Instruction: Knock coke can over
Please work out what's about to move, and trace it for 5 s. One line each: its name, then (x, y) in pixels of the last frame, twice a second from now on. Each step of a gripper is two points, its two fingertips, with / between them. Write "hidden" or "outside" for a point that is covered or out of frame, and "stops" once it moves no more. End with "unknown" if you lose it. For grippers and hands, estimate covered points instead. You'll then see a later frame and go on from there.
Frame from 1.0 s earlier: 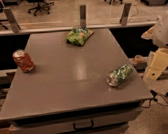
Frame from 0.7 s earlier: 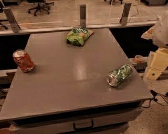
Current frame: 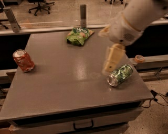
red coke can: (24, 61) (24, 61) (24, 61) (24, 61) (24, 61) (24, 61) (24, 61) (24, 60) (26, 58) (31, 49) (40, 35)
robot gripper: (105, 74)/(99, 34) (72, 74)/(62, 34) (53, 75)/(48, 32) (43, 74)/(43, 36) (32, 74)/(39, 41) (23, 73)/(33, 45) (16, 72)/(27, 49) (12, 69)/(22, 51) (16, 62)/(23, 51) (20, 52)/(27, 42) (30, 41)/(35, 30)

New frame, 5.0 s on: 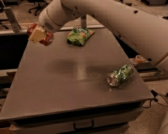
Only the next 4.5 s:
red coke can: (40, 35) (41, 34) (41, 47) (45, 52) (48, 56) (51, 60) (50, 61) (51, 58) (51, 60) (52, 57)
robot gripper: (30, 41)/(35, 30) (34, 42)/(38, 32) (36, 56)/(39, 44) (41, 63)/(44, 45) (45, 69)/(48, 46) (49, 73)/(53, 45) (53, 69)/(56, 39) (59, 57)/(65, 20) (71, 50)/(78, 7) (75, 48)/(82, 6)

